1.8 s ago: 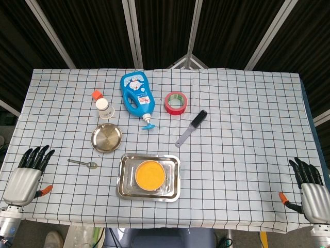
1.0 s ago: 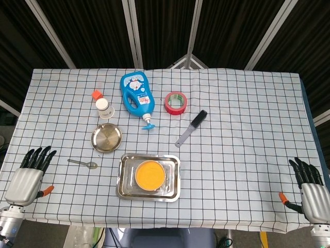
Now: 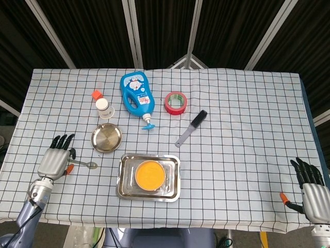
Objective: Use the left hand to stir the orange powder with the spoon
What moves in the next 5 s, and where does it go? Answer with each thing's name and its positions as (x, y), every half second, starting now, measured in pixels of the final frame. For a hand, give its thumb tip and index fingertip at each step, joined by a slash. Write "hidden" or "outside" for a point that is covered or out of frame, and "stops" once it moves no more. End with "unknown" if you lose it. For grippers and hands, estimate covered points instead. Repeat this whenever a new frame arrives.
metal spoon: (85, 164) (85, 164) (85, 164) (85, 164) (86, 163) (86, 163) (88, 164) (95, 163) (112, 161) (129, 165) (139, 172)
left hand: (73, 165)/(74, 158) (72, 164)/(73, 159) (72, 163)/(72, 158) (74, 163)/(75, 159) (76, 163)/(77, 159) (77, 164)/(78, 159) (79, 163)/(80, 159) (86, 161)/(87, 157) (102, 159)/(103, 155) (119, 162)/(120, 159) (129, 169)/(131, 165)

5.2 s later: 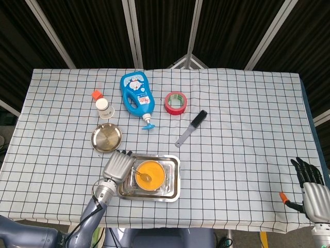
left hand: (129, 169)/(132, 166) (130, 171)/(132, 167) (132, 175)/(137, 163) (125, 175)/(130, 158) (123, 171)/(130, 153) (125, 169)/(132, 154) (128, 170)/(134, 158) (129, 170)/(135, 160) (129, 168)/(134, 162) stops

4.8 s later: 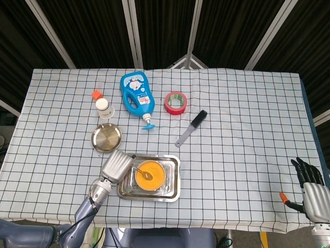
metal spoon: (140, 171) (140, 171) (140, 171) (139, 175) (139, 177) (143, 181) (146, 181) (145, 179) (146, 179) (145, 180) (150, 182)
left hand: (129, 167)/(134, 160) (130, 166)/(134, 160) (129, 166)/(133, 160) (128, 172)/(128, 167) (127, 176)/(127, 173) (130, 185)/(130, 182) (136, 189)/(136, 186) (136, 190)/(136, 187) (138, 192)/(138, 188) (138, 193)/(137, 190) (140, 193)/(141, 190)

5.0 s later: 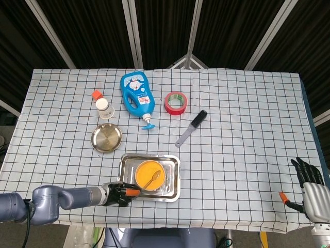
metal spoon: (150, 182) (146, 184) (144, 183) (142, 180) stops
left hand: (140, 193)/(141, 190) (137, 193)/(139, 191) (133, 192)/(136, 189) (127, 189)/(130, 184) (118, 184)/(124, 178) (112, 179)/(119, 172) (108, 179)/(114, 167) (92, 161)/(92, 141) (99, 160)/(101, 143) (112, 168)/(116, 155) (117, 176)/(122, 164)

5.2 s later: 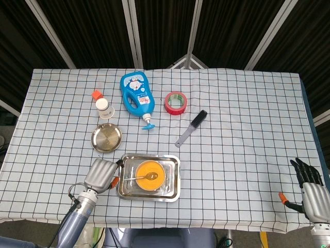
metal spoon: (142, 177) (142, 177) (142, 177) (142, 177) (142, 177) (142, 177) (142, 179) (137, 173) (137, 166) (141, 164) (140, 165)
left hand: (118, 177)/(123, 166) (123, 184)/(128, 170) (125, 183)/(128, 173) (125, 182)/(128, 173) (125, 181)/(127, 174) (125, 180)/(127, 175) (125, 178)/(126, 174) (122, 171)/(123, 167) (124, 162)/(127, 157) (131, 160)/(134, 154) (134, 160)/(139, 156)

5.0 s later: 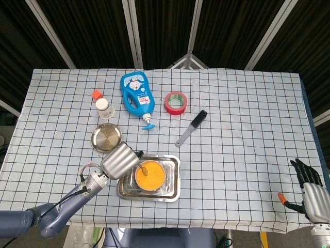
metal spoon: (140, 165) (136, 163) (141, 167) (148, 167) (141, 162) (144, 168) (147, 166) (146, 164) (148, 168) (142, 166) (144, 165)
left hand: (134, 160)/(139, 156) (132, 159)/(137, 157) (139, 163)/(144, 161) (145, 163)/(151, 161) (137, 159)/(142, 157) (140, 164)/(145, 162) (144, 162)/(149, 160) (142, 161)/(146, 158) (143, 163)/(148, 161) (137, 160)/(142, 157) (140, 160)/(145, 157)

